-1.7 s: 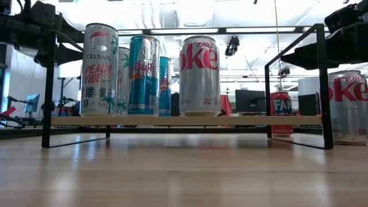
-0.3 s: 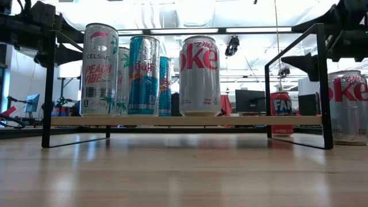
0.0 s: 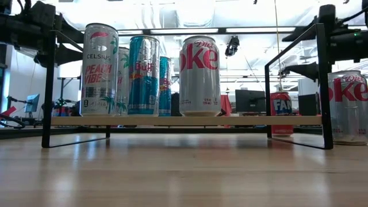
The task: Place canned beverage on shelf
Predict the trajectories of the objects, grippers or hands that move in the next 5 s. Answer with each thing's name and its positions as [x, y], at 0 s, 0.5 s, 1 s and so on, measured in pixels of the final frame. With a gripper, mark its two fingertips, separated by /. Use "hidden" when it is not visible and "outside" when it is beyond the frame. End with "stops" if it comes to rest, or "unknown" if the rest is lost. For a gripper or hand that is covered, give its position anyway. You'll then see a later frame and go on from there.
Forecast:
robot's right gripper: [281, 46]/[287, 70] [280, 46]/[293, 65] [278, 51]/[302, 64] [284, 63]/[311, 70] [304, 64]/[339, 70] [317, 58]/[356, 64] [320, 62]/[360, 68] [315, 70]/[356, 75] [316, 69]/[357, 74] [321, 73]/[362, 78] [323, 76]/[355, 82]

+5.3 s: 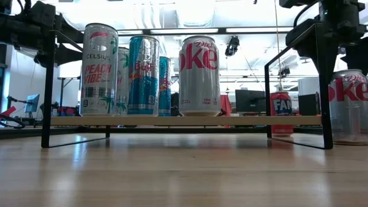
silver Diet Coke can: [350, 106] [354, 105] [356, 105] [354, 107] [354, 107] [354, 107] [354, 107] [354, 107] [354, 107] [356, 102] [338, 91]
robot's right gripper: [327, 75]/[354, 80] [340, 71]/[356, 79] [351, 67]/[350, 79] [349, 67]/[346, 82] [332, 67]/[357, 79] [324, 70]/outside [326, 77]/outside [328, 82]/outside [334, 93]/outside [335, 75]/outside [323, 60]/[357, 59]

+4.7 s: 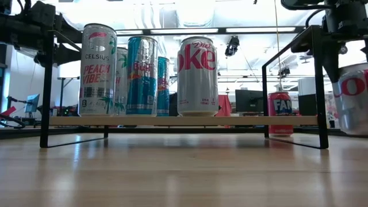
silver Diet Coke can: [357, 99] [325, 85] [293, 71] [279, 69] [260, 71] [240, 72] [224, 70] [223, 64] [220, 65] [217, 66] [217, 71]
robot's right gripper: [335, 73]/outside [311, 49]/[341, 49] [279, 53]/[302, 53] [264, 56]/[285, 57] [258, 45]/[278, 48] [232, 57]/[250, 60] [216, 51]/[236, 57] [215, 43]/[235, 50] [215, 41]/[235, 49] [208, 39]/[227, 50] [211, 45]/[229, 55]

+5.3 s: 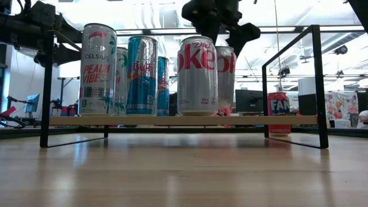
silver Diet Coke can: [220, 77] [223, 83] [226, 84] [228, 85] [227, 85] [223, 85] [209, 85] [204, 85] hidden hidden hidden
robot's right gripper: [213, 50]/[231, 58] [214, 54]/[234, 62] [213, 52]/[235, 62] [213, 52]/[244, 60] [210, 61]/[242, 66] [211, 64]/[239, 68] [196, 62]/[223, 69] [194, 62]/[219, 70] [190, 59]/[215, 69] stops

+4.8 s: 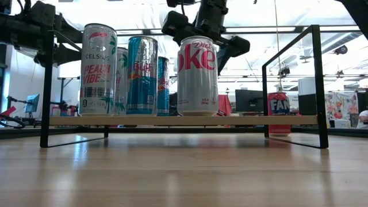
robot's right gripper: [189, 61]/[214, 71] [188, 60]/[216, 72] [188, 58]/[217, 70] [196, 53]/[225, 65] [219, 51]/[248, 59] [246, 34]/[271, 41] [272, 45]/[298, 47] [262, 80]/[285, 80] [261, 93]/[283, 92] [265, 94]/[289, 93] [262, 87]/[285, 88]

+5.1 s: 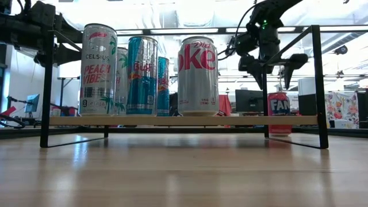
red Fanta can: [279, 114] [279, 114] [280, 114] [278, 114] [274, 113] [258, 105] [251, 98] [244, 92] [239, 86] [240, 85] [242, 83]
robot's right gripper: [262, 87]/[285, 88] [265, 97]/[288, 96] [267, 107]/[291, 107] [265, 109]/[287, 109] [263, 108]/[283, 109] [247, 96]/[265, 99] [239, 90]/[257, 92] [231, 84]/[250, 86] [229, 76]/[249, 78] [234, 67]/[255, 69] [233, 70]/[256, 72]

